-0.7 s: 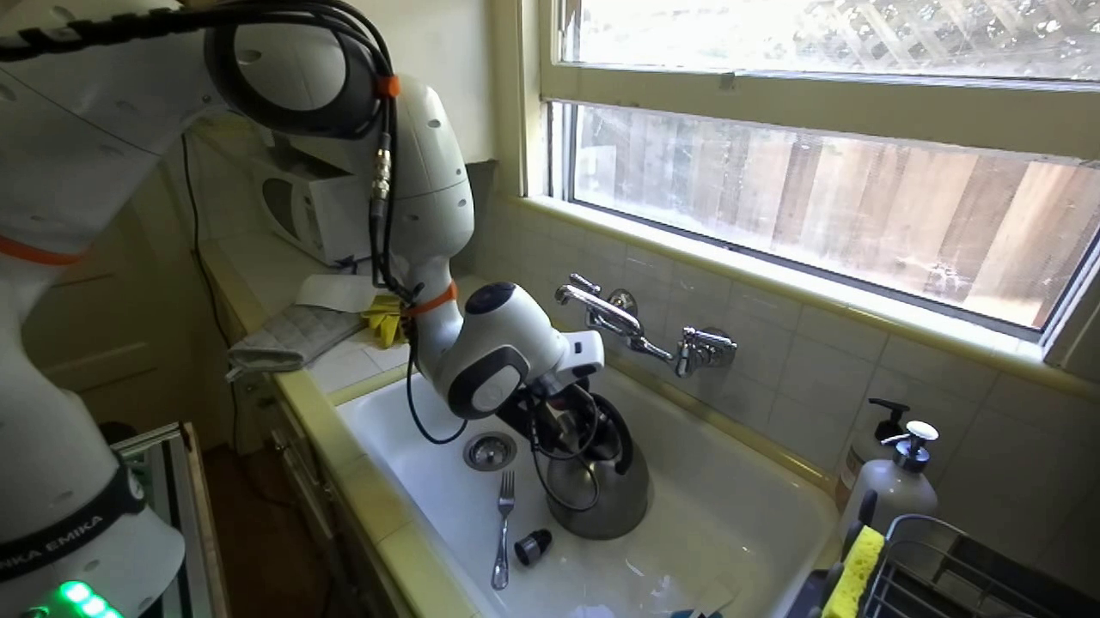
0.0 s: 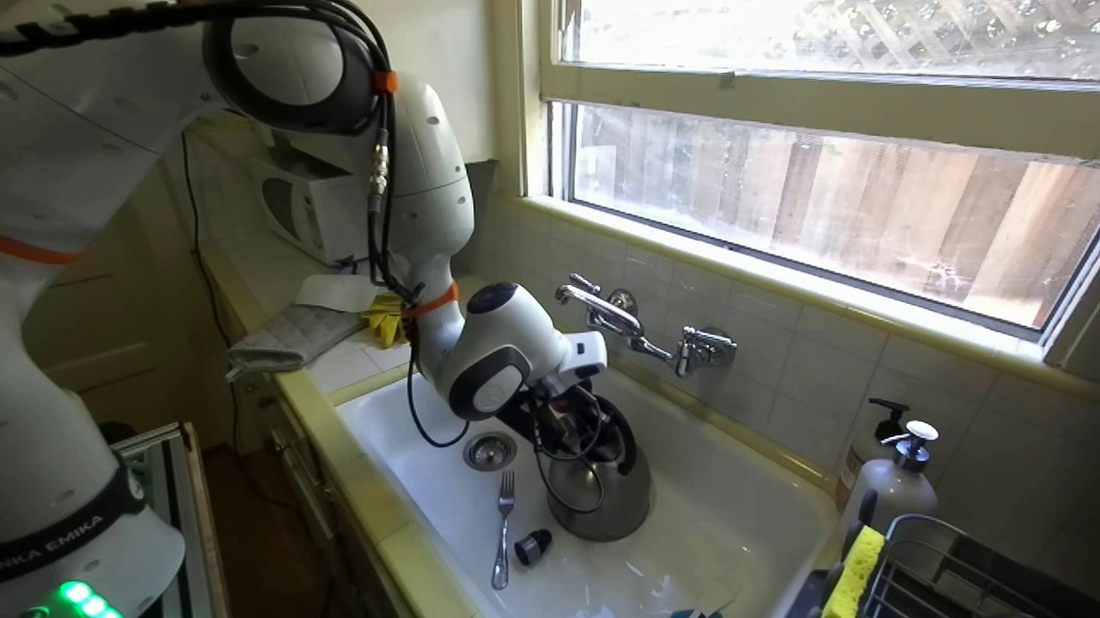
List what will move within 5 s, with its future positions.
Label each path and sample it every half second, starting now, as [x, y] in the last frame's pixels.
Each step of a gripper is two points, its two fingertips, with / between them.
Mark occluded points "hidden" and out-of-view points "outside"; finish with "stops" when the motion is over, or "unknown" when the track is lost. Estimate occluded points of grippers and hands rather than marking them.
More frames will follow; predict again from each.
gripper: [608, 436]/[599, 431] [604, 446]/[591, 439] [601, 444]/[594, 440] [601, 444]/[594, 439] [599, 445]/[593, 438] [594, 447]/[590, 438] [593, 446]/[591, 437] [595, 448]/[594, 439] [595, 447]/[594, 438] [589, 446]/[588, 437] [586, 447]/[586, 438]

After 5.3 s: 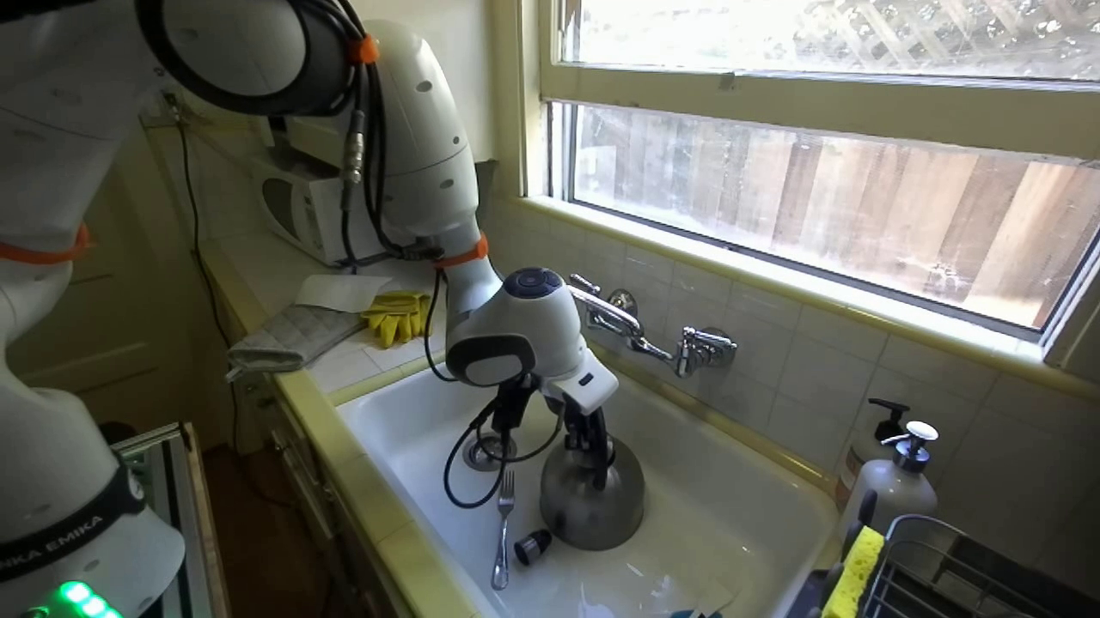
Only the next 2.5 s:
gripper: [586, 449]/[586, 440] [579, 461]/[580, 437] [573, 465]/[570, 423] [554, 460]/[543, 421] [536, 434]/[521, 400] [536, 426]/[524, 392]

